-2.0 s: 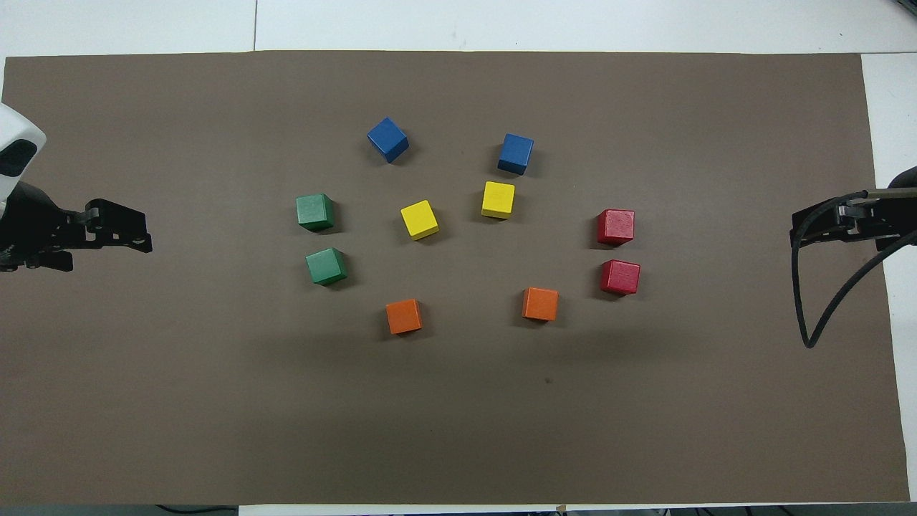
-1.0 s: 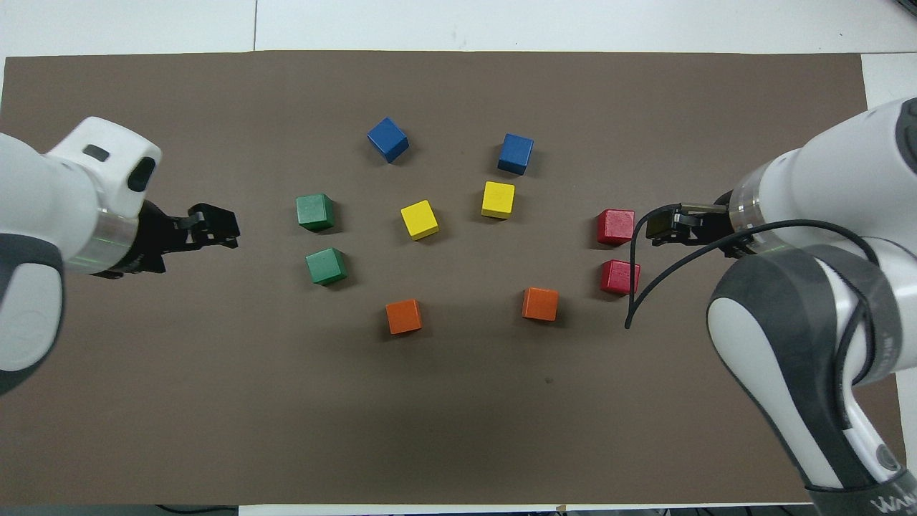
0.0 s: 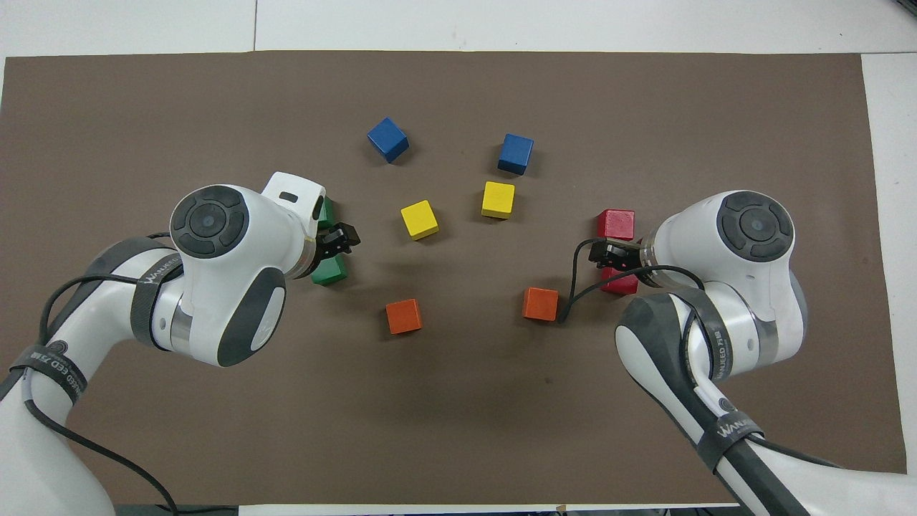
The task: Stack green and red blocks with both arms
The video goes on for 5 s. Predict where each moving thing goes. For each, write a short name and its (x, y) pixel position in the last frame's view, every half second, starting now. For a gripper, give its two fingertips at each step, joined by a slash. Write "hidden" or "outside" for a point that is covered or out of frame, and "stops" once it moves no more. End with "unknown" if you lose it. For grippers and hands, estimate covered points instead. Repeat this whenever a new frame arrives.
green block: (325, 267) (325, 267) (325, 267) (325, 267) hidden hidden hidden (188, 235) (142, 242) (147, 247) (152, 247)
red block: (619, 277) (619, 277) (631, 274) (674, 263) (765, 245) (758, 237) (742, 237) (735, 238) (734, 238) (734, 238) hidden
robot's left gripper: (343, 245)/(295, 269) (353, 248)/(307, 270) (352, 257)/(307, 279) (354, 262)/(309, 283) (354, 264)/(313, 282) (349, 268)/(323, 279) (341, 262)/(314, 272) (240, 247)/(210, 251) (153, 256)/(122, 260) (166, 259)/(137, 262) (171, 258)/(132, 254)
robot's right gripper: (654, 278)/(602, 262) (649, 281)/(600, 265) (641, 280)/(598, 266) (672, 268)/(639, 261) (795, 243)/(761, 244) (779, 235)/(748, 235) (760, 234)/(730, 235) (756, 235)/(726, 237) (758, 237)/(722, 238) (792, 232)/(736, 231) (692, 221)/(633, 212)

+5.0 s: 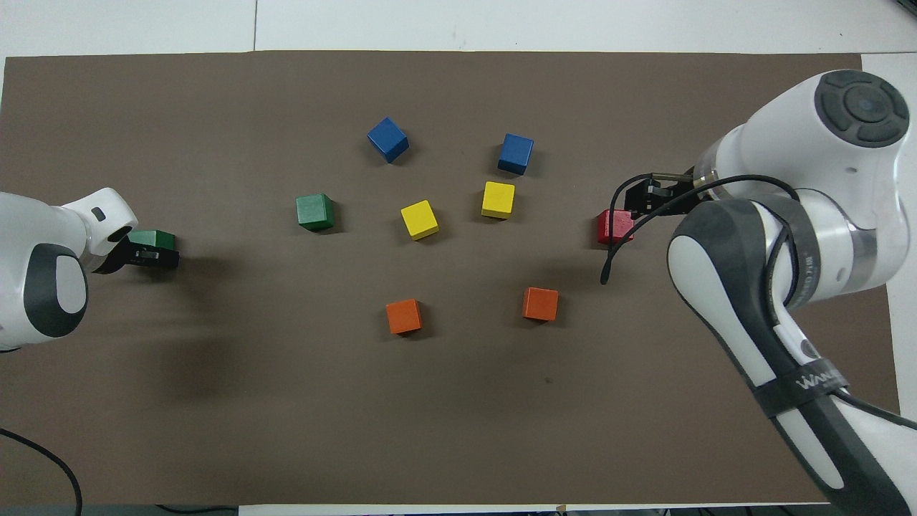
green block: (314, 212) (314, 212) (314, 212) (314, 212) (314, 212) (314, 212) (318, 212) (291, 202) (182, 208) (119, 221) (127, 233)
red block: (615, 225) (615, 225) (615, 225) (615, 225) (615, 225) (615, 225) (647, 218) (731, 217) (765, 223) (765, 227) (757, 229)
robot's left gripper: (170, 258)/(134, 255) (134, 228)/(79, 221) (262, 196)/(207, 199) (331, 201)/(281, 204) (337, 201)/(288, 204) (345, 210)/(298, 213) (335, 212)/(308, 213) (318, 205)/(290, 207) (183, 204)/(150, 205) (141, 225)/(110, 226) (152, 238)/(122, 239)
robot's right gripper: (698, 222)/(638, 213) (669, 211)/(614, 201) (661, 215)/(608, 201) (645, 222)/(595, 211) (645, 229)/(595, 220) (637, 236)/(596, 229) (650, 234)/(619, 229) (765, 225)/(730, 225) (793, 231)/(760, 233) (779, 234)/(747, 237) (769, 236)/(738, 238)

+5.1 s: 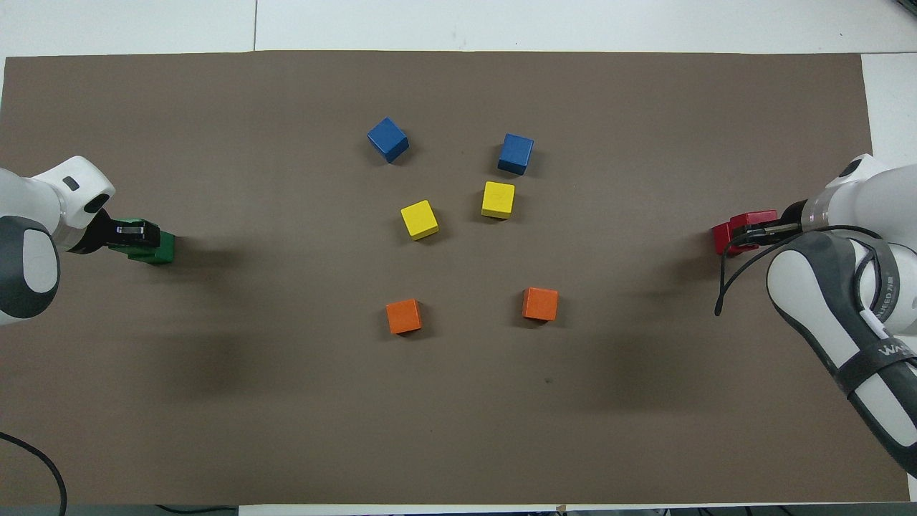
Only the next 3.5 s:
robot's left gripper: (152, 238)/(122, 239) (150, 244)/(114, 241) (154, 248)/(103, 244) (103, 216)/(41, 213) (96, 217)/(24, 229) (134, 225)/(65, 241) stops
robot's right gripper: (767, 236)/(737, 238) (763, 238)/(733, 240) (764, 239)/(734, 241) (768, 239)/(732, 241) (781, 242)/(728, 244) (824, 236)/(756, 238) (884, 244)/(807, 245) (879, 240)/(803, 240)

